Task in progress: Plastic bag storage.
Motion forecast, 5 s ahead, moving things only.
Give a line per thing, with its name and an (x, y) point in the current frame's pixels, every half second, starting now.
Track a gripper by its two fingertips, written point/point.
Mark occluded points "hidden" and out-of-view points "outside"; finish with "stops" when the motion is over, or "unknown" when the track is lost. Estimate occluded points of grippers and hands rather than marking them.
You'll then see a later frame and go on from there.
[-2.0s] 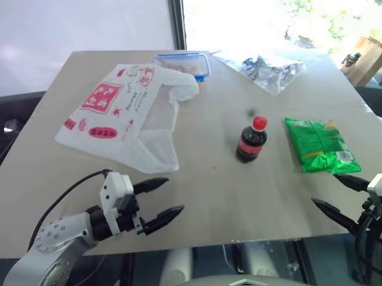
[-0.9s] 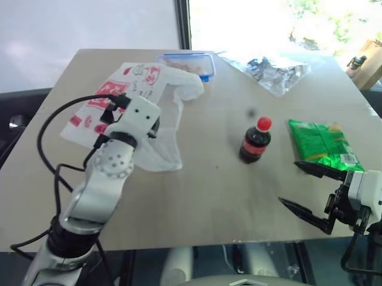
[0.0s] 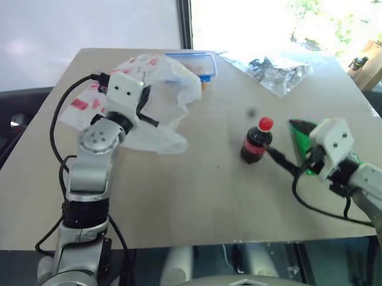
white plastic bag with red print: (137, 104) (141, 101) (150, 101) (175, 106) (182, 110) (182, 111) (191, 114) (206, 118) (221, 123) stops
cola bottle with red cap: (254, 141) (254, 141) (254, 140) (266, 98) (242, 94) (217, 112) (207, 121) (202, 121) (197, 121) (193, 120) (190, 119)
left gripper: (147, 85)/(151, 86) (153, 76)/(159, 80) (162, 66)/(168, 70) (188, 75)/(194, 81) (195, 87)/(200, 92) (196, 87)/(201, 92) (200, 88)/(203, 93) (205, 94)/(208, 97) (211, 99)/(213, 102) (211, 100)/(214, 102) (210, 95)/(212, 97)
right gripper: (263, 145)/(289, 121) (247, 139)/(266, 118) (242, 141)/(259, 125) (248, 97)/(266, 87) (224, 97)/(246, 85) (199, 122)/(223, 107) (192, 128)/(213, 113) (192, 121)/(208, 108) (192, 114)/(203, 103) (218, 132)/(234, 119) (265, 157)/(291, 139)

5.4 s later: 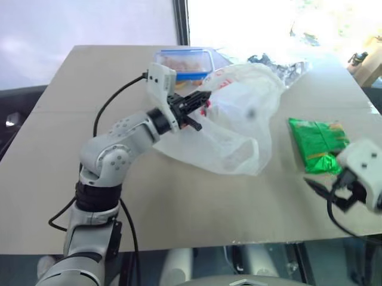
white plastic bag with red print: (220, 121) (220, 121) (220, 121) (216, 123) (215, 122) (224, 125) (219, 123) (215, 123) (214, 128) (213, 130) (214, 120)
green snack packet: (322, 146) (322, 146) (317, 142) (302, 137) (285, 151) (264, 132) (230, 115) (217, 121) (219, 132) (220, 135) (223, 129)
left gripper: (209, 91)/(211, 93) (210, 94)/(213, 95) (209, 93)/(211, 95) (209, 91)/(211, 93) (209, 89)/(211, 91) (214, 95)/(216, 97) (212, 91)/(215, 94) (212, 86)/(216, 88) (214, 89)/(218, 92) (213, 93)/(217, 95) (212, 77)/(215, 81)
right gripper: (303, 178)/(336, 155) (318, 168)/(329, 150) (316, 153)/(320, 145) (308, 141)/(314, 132) (297, 148)/(303, 141) (272, 124)/(276, 121) (232, 109)/(235, 106) (228, 120)/(237, 109) (248, 128)/(268, 102) (249, 116)/(263, 94) (266, 84)/(270, 77)

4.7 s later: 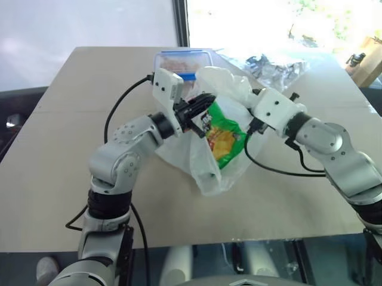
white plastic bag with red print: (213, 130) (217, 116) (227, 116) (234, 124) (233, 122) (232, 120) (234, 107) (237, 84) (247, 65) (273, 68) (254, 134)
cola bottle with red cap: hidden hidden hidden hidden hidden hidden hidden hidden (241, 119) (278, 110) hidden
green snack packet: (220, 135) (227, 128) (236, 131) (234, 137) (236, 137) (237, 138) (236, 126) (233, 106) (238, 86) (266, 81) (242, 131)
left gripper: (213, 94)/(216, 97) (215, 69)/(219, 73) (227, 73)/(231, 80) (219, 154)/(223, 170) (230, 153)/(236, 168) (241, 151)/(250, 165) (224, 114)/(231, 125) (191, 51)/(197, 55) (170, 0)/(174, 0) (188, 15)/(192, 15) (189, 101)/(191, 104)
right gripper: (245, 106)/(252, 91) (279, 75)/(282, 72) (301, 76)/(304, 72) (295, 93)/(298, 90) (294, 95)/(296, 92) (292, 98)/(295, 95) (305, 76)/(308, 73) (328, 40)/(331, 37) (354, 9)/(356, 6) (369, 28)/(370, 25) (310, 152)/(313, 149)

